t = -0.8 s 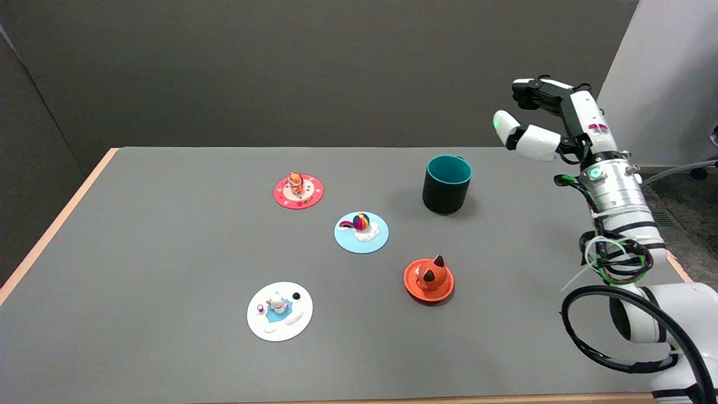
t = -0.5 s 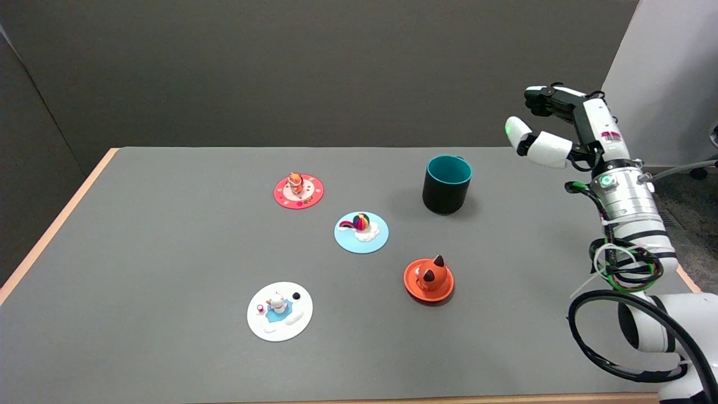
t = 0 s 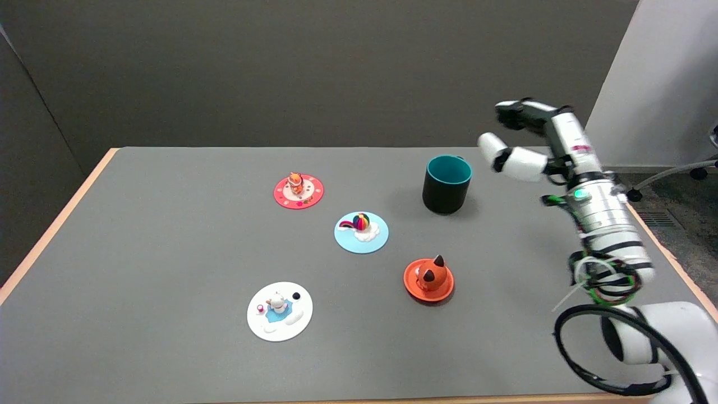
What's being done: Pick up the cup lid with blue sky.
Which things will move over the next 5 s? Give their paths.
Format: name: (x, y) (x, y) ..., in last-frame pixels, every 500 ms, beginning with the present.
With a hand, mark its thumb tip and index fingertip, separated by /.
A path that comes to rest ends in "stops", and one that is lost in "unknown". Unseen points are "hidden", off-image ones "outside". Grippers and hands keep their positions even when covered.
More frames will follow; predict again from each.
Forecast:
white five-fingered robot hand: (484, 138)/(499, 113) (371, 191)/(387, 155) (340, 226)/(355, 183) (348, 209)/(358, 157) (350, 229)/(360, 182) (353, 229)/(370, 192) (348, 235)/(368, 199) (347, 236)/(368, 201) (346, 238)/(367, 203) (346, 239)/(367, 206) (354, 235)/(369, 207)

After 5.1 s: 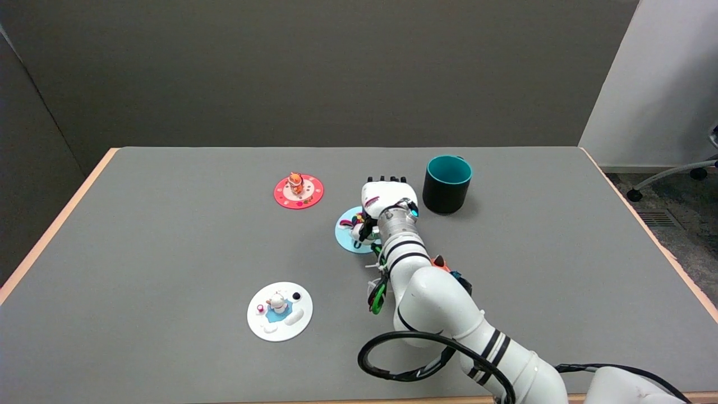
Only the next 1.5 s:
blue sky cup lid with rainbow balloon: (362, 229) (365, 227) (364, 208) (363, 188)
white five-fingered robot hand: (356, 233)/(369, 208) (360, 231)/(372, 206) (362, 213)/(372, 187) (363, 195)/(372, 168)

